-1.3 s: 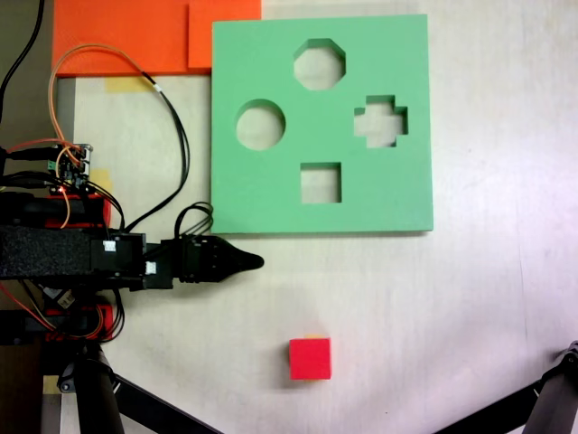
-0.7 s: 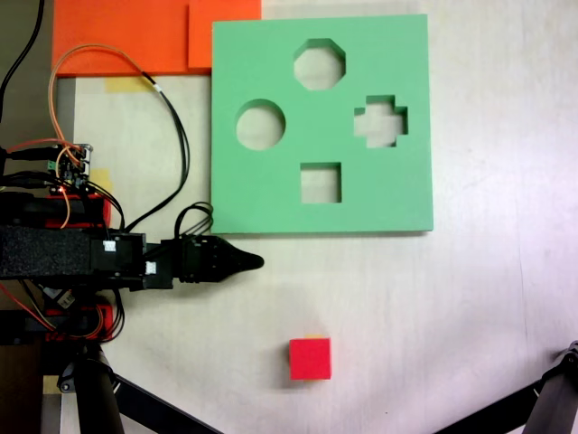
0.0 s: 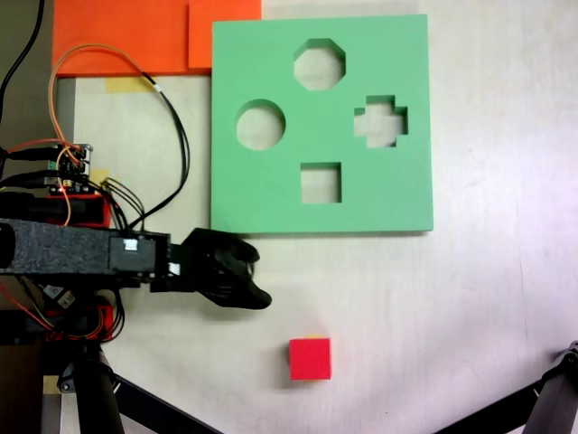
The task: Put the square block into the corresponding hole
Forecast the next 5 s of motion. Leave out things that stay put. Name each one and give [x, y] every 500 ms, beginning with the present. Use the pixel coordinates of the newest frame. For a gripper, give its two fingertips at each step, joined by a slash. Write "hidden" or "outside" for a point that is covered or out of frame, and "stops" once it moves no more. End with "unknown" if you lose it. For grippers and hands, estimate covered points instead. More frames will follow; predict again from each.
red square block: [311, 359] [311, 359] [311, 359] [311, 359] [311, 359] [311, 359] hidden hidden [325, 273] [327, 214] [324, 184]
black robot gripper: [257, 256]/[269, 302] [296, 226]/[313, 286] [323, 291]/[335, 361] [319, 306]/[328, 375] [316, 321]/[321, 390] [312, 336]/[314, 404] [313, 339]/[312, 378] [312, 323]/[312, 363] [325, 251]/[325, 293] [326, 192]/[326, 233] [323, 162]/[324, 203]

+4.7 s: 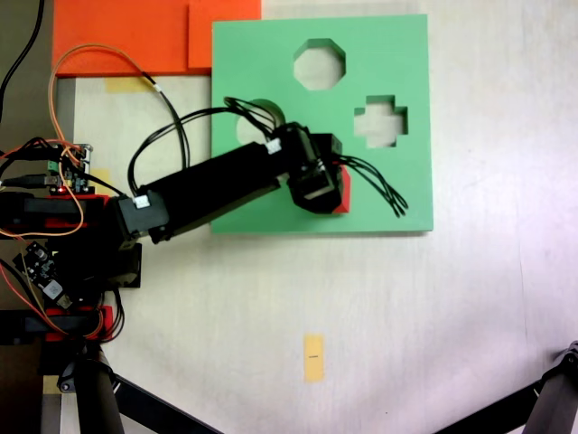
red square block: [328, 190] [323, 181] [323, 179] [322, 179] [319, 182] stops
black robot gripper: [326, 168]/[327, 209] [322, 160]/[323, 200] [321, 157]/[322, 197] [321, 158]/[322, 197] [316, 161]/[317, 200] [317, 161]/[316, 207] [318, 160]/[328, 236] [326, 172]/[359, 229] [330, 260]/[347, 288] [287, 252]/[294, 263] [261, 247]/[262, 249]

